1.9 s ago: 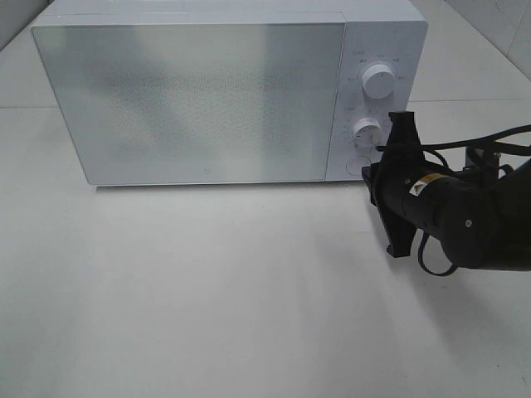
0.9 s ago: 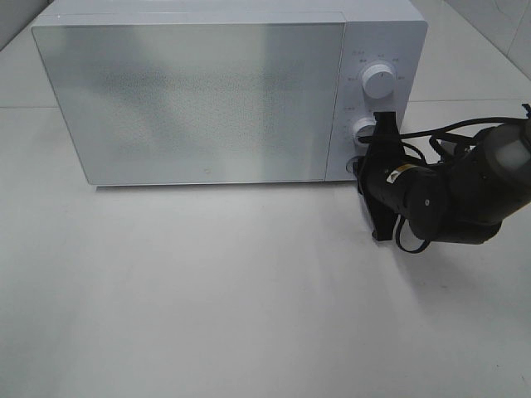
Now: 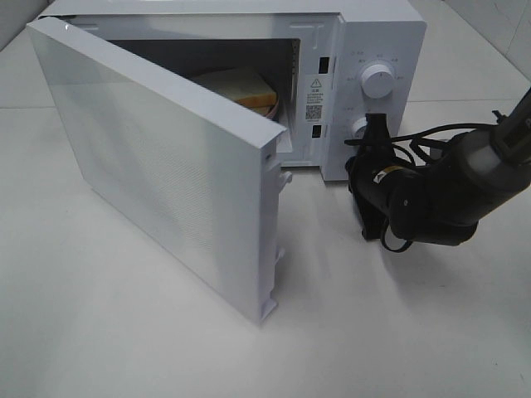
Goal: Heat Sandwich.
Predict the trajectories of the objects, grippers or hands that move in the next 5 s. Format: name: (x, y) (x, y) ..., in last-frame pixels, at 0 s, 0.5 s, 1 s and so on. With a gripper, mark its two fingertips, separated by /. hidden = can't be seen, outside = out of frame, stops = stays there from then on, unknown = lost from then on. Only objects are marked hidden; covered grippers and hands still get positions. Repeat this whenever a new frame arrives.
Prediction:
white microwave door: (155, 161) (122, 182) stops
right gripper: (354, 167)/(354, 163) (354, 167)/(354, 163) (355, 166)/(355, 161) (363, 188)/(362, 183) (372, 210)/(369, 205) (378, 235)/(373, 230) (389, 240)/(382, 237) (400, 235)/(394, 231) (405, 228)/(398, 221) (408, 221)/(400, 209) (402, 216)/(396, 192)

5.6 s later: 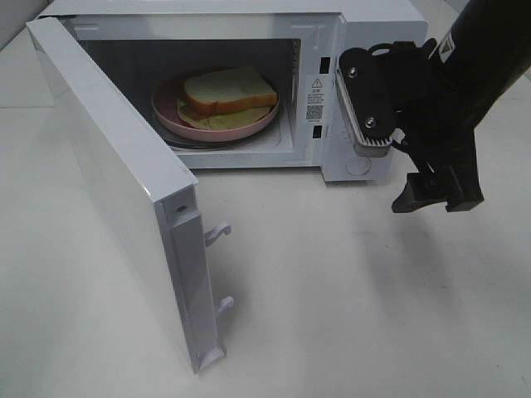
pink plate: (216, 107) (216, 107) (216, 107) (216, 107) (216, 107) (216, 107) (217, 107) (219, 107) (221, 107) (220, 114) (219, 120)
sandwich: (227, 98) (227, 98) (227, 98) (227, 98) (227, 98) (227, 98) (228, 98) (230, 98) (231, 99) (230, 106) (228, 112)
right gripper: (396, 210)/(390, 170) (337, 177)/(334, 137) (288, 162)/(285, 117) (260, 161)/(256, 109) (241, 158)/(238, 105) (229, 150)/(229, 105) (228, 143)/(228, 111) (229, 138)/(229, 120) (229, 135)/(229, 127) (234, 141)/(233, 134) (241, 147)/(239, 139)

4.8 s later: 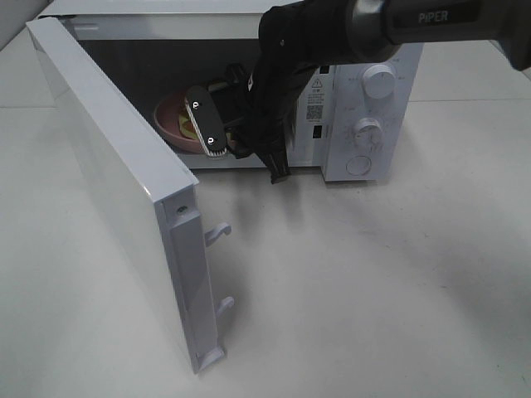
pink plate: (220, 119) (218, 122) (217, 125) (228, 133) (266, 161) (311, 174) (356, 183) (409, 189) (479, 182) (519, 179) (529, 177)
sandwich: (229, 110) (227, 114) (227, 117) (238, 125) (274, 152) (319, 165) (364, 174) (416, 180) (485, 173) (519, 168) hidden
right gripper: (237, 145)/(236, 138) (246, 149)/(243, 141) (255, 153)/(253, 145) (275, 161)/(272, 154) (326, 192)/(322, 184) (378, 207)/(375, 198) (431, 218)/(427, 208) (485, 225)/(482, 215) (526, 219)/(525, 209) (529, 212)/(529, 202) (529, 201)/(529, 193)

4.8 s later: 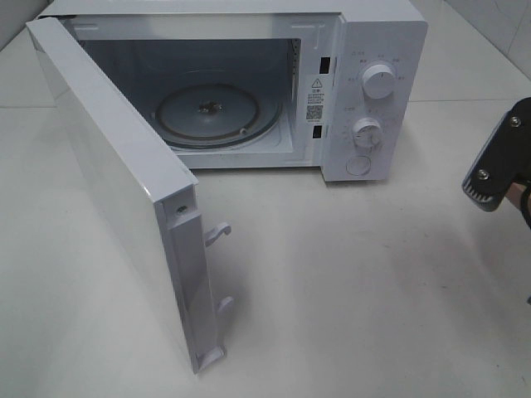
pink plate: (529, 184) (529, 167) (529, 156) hidden hidden hidden hidden hidden hidden hidden (529, 227)
right gripper: (529, 206)/(529, 197) (529, 190)/(529, 182) (529, 171)/(529, 163) (529, 171)/(529, 164) (529, 195)/(529, 187) (529, 201)/(529, 193) (529, 203)/(529, 196) (529, 224)/(529, 216) (529, 247)/(529, 234) (520, 254)/(529, 224) (505, 244)/(529, 203)

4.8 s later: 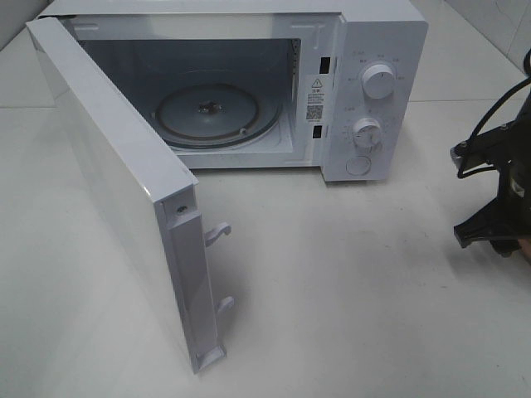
right gripper: (506, 254)/(529, 211) (503, 228)/(528, 190) outside outside outside outside outside outside outside outside outside

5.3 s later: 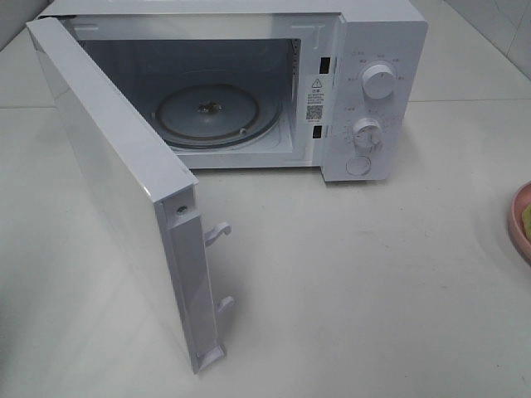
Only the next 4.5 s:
white microwave door: (122, 182) (122, 182) (122, 182) (133, 174) (182, 136) (195, 109) (196, 108) (197, 105) stops
left gripper: outside outside (18, 135)/(23, 142) (79, 132)/(85, 139) (150, 112)/(155, 117) (208, 88)/(214, 93) (249, 70)/(255, 75) (285, 79)/(292, 82) (290, 82)/(297, 85) (279, 81)/(287, 84)

